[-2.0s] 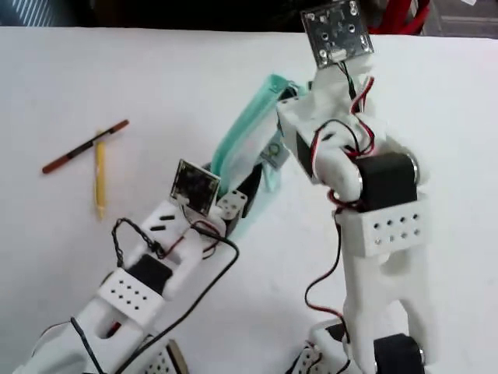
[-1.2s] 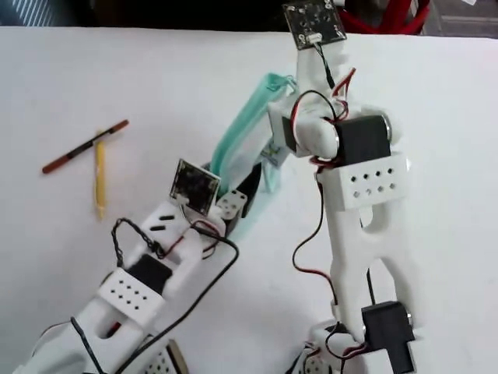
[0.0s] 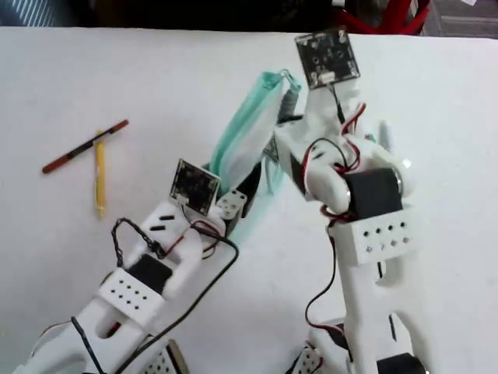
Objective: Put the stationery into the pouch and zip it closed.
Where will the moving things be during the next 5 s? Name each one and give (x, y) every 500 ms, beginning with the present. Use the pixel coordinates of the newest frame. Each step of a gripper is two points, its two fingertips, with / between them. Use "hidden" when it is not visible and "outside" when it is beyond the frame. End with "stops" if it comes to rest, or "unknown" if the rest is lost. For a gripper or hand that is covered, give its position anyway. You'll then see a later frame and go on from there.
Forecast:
teal mesh zipper pouch: (251, 153) (249, 153) (247, 152) (250, 148) (261, 143) (261, 146) (265, 152) (269, 157) stops
left gripper: (240, 156)/(260, 163) (239, 156)/(260, 163) (239, 155)/(259, 162) (237, 155)/(256, 163) (236, 156)/(249, 166) (235, 157)/(246, 168) (237, 163)/(248, 174) (238, 169)/(250, 180) (239, 175)/(252, 185) stops
right gripper: (286, 118)/(307, 115) (275, 117)/(298, 113) (268, 100)/(291, 96) (289, 96)/(313, 93) (335, 96)/(364, 95) (351, 142)/(387, 138) (334, 144)/(371, 139) (316, 147)/(355, 141) (303, 148)/(342, 140) (303, 142)/(342, 132) (306, 137)/(330, 133)

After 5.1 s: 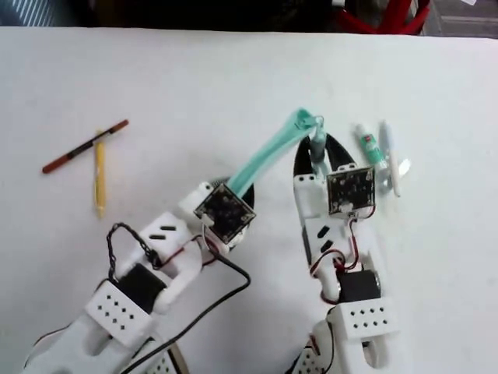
left gripper: (237, 177)/(252, 183) (237, 174)/(252, 182) (237, 174)/(252, 182) (237, 174)/(252, 182) (240, 176)/(256, 185) (240, 177)/(256, 185) (240, 176)/(256, 184) (240, 177)/(257, 184) (247, 177)/(266, 189) (245, 172)/(265, 179) (245, 164)/(262, 166)
right gripper: (307, 136)/(327, 133) (307, 146)/(328, 144) (306, 150)/(328, 143) (301, 148)/(325, 140) (303, 147)/(328, 141) (303, 147)/(328, 141) (306, 145)/(330, 138) (310, 143)/(331, 139) (310, 143)/(328, 141) (314, 142)/(328, 142) (306, 155)/(320, 154)

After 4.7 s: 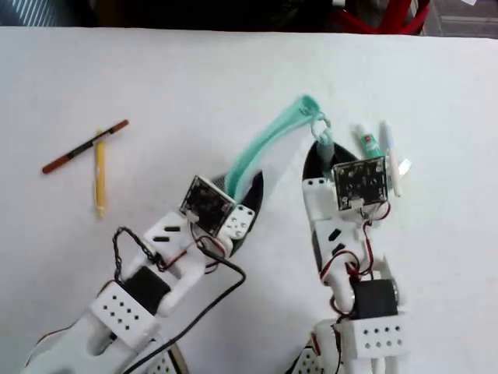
teal mesh zipper pouch: (272, 154) (272, 148) (273, 141) (273, 135) (267, 127) (271, 130) (271, 130) (270, 131) (269, 130) stops
left gripper: (242, 169)/(261, 170) (247, 161)/(264, 164) (252, 153)/(266, 158) (258, 145)/(269, 153) (248, 138)/(261, 146) (253, 143)/(265, 151) stops
right gripper: (317, 140)/(331, 141) (299, 165)/(312, 163) (281, 189)/(294, 186) (264, 213)/(275, 208) (261, 254)/(265, 248) (308, 158)/(344, 143) (296, 150)/(337, 140) (275, 140)/(314, 130) (277, 132)/(308, 124) (279, 125)/(302, 118) (280, 117)/(296, 112)

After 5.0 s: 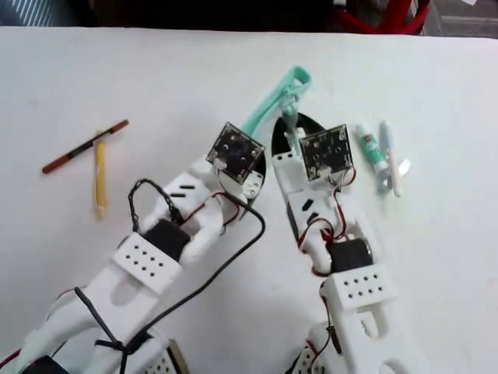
teal mesh zipper pouch: (266, 129) (273, 133) (277, 136) (279, 137) (275, 135) (260, 133) (252, 134) (256, 135) (260, 134) stops
left gripper: (251, 143)/(264, 150) (255, 145)/(268, 154) (258, 147)/(271, 156) (260, 148)/(273, 159) (258, 146)/(270, 155) (246, 138)/(260, 146) (240, 136)/(256, 143) (242, 138)/(258, 144) stops
right gripper: (280, 117)/(296, 112) (281, 137)/(298, 132) (259, 185)/(275, 175) (267, 201)/(289, 191) (331, 188)/(383, 174) (373, 174)/(437, 162) (377, 151)/(429, 146) (367, 142)/(407, 138) (357, 145)/(391, 140) (359, 146)/(384, 142) (362, 144)/(380, 140)

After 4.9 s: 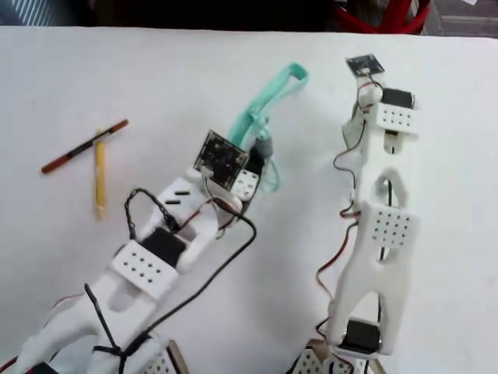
teal mesh zipper pouch: (260, 134) (261, 136) (263, 138) (264, 140) (264, 140) (264, 140) (263, 140) (257, 140) (243, 143) (235, 144) (234, 144)
green and white glue stick: hidden hidden hidden hidden hidden (308, 60) (295, 54) (287, 48) (270, 56) (260, 71) (258, 84)
left gripper: (244, 139)/(260, 145) (247, 142)/(262, 149) (249, 145)/(265, 153) (251, 148)/(267, 156) (251, 149)/(267, 157) (251, 149)/(267, 157) (250, 149)/(266, 157) (249, 154)/(269, 164) (235, 153)/(261, 165) (223, 147)/(249, 155) (218, 143)/(242, 146)
right gripper: (360, 147)/(378, 143) (371, 129)/(389, 126) (381, 111)/(400, 109) (380, 91)/(401, 90) (332, 62)/(357, 63) (290, 57)/(319, 58) (280, 51)/(307, 50) (272, 44)/(297, 42) (256, 53)/(280, 50) (246, 69)/(273, 63) (253, 80)/(289, 71)

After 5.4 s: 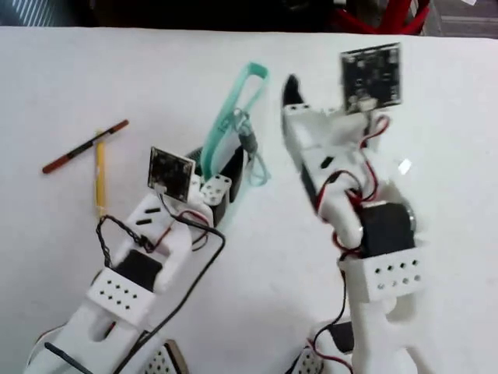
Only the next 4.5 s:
pastel blue and pink pen: hidden (375, 157) hidden hidden hidden (385, 136) (368, 114) (319, 67) (277, 38) (255, 35)
left gripper: (219, 143)/(243, 146) (219, 143)/(243, 146) (219, 143)/(244, 147) (219, 143)/(244, 147) (219, 144)/(244, 148) (219, 145)/(244, 149) (219, 146)/(244, 150) (225, 148)/(248, 153) stops
right gripper: (292, 74)/(349, 67) (364, 111)/(412, 111) (368, 141)/(400, 141) (370, 150)/(390, 150) (375, 137)/(391, 137) (380, 124)/(393, 125) (364, 100)/(377, 99) (310, 56)/(327, 54) (265, 29)/(283, 26) (244, 29)/(261, 25)

